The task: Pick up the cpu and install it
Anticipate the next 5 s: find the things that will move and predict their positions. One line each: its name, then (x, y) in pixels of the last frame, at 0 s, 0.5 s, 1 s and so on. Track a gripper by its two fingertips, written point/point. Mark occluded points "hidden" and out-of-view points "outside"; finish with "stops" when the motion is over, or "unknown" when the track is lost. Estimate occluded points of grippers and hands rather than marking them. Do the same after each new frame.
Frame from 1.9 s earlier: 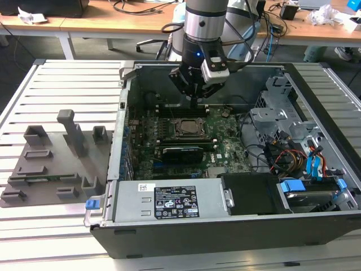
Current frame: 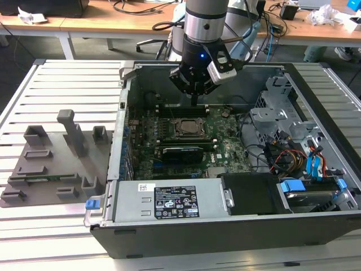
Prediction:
gripper: (193, 105)/(193, 105) (193, 105)/(193, 105) (193, 105)/(193, 105) (193, 105)/(193, 105) (193, 105)/(193, 105) (193, 105)/(193, 105) (191, 105)/(191, 105) (189, 105)/(189, 105) (186, 105)/(186, 105) (184, 105)/(184, 105) (182, 105)/(182, 105)

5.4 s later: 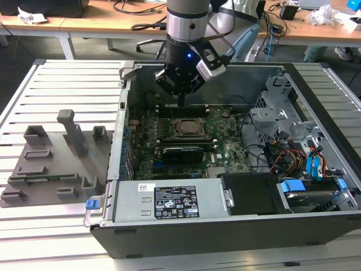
gripper: (180, 105)/(180, 105) (179, 105)/(178, 105) (177, 105)/(176, 105) (175, 105)/(175, 105) (172, 105)/(172, 105) (170, 104)/(170, 104) (167, 102)/(167, 102) (164, 100)/(164, 100) (162, 101)/(162, 101) (163, 103)/(163, 103) (166, 104)/(166, 104)

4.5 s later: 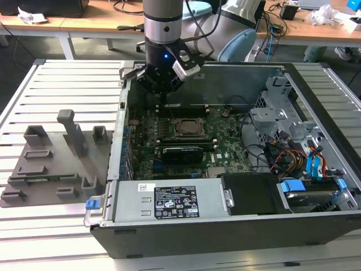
metal CPU socket lever: (171, 112) (171, 112) (173, 111) (175, 111) (182, 112) (187, 113) stops
gripper: (163, 103)/(163, 103) (166, 104)/(166, 104) (167, 104)/(167, 104) (172, 104)/(172, 104) (176, 104)/(176, 104) (179, 104)/(179, 104) (181, 104)/(181, 104) (184, 104)/(184, 104) (185, 104)/(185, 104) stops

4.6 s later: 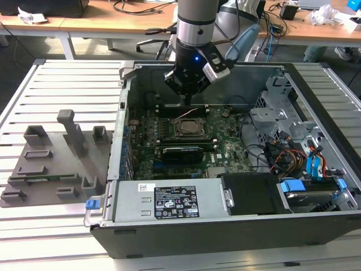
gripper: (187, 104)/(186, 104) (187, 105)/(187, 105) (187, 107)/(186, 107) (185, 108)/(185, 108) (184, 110)/(184, 110) (184, 111)/(184, 111) (184, 112)/(184, 112) stops

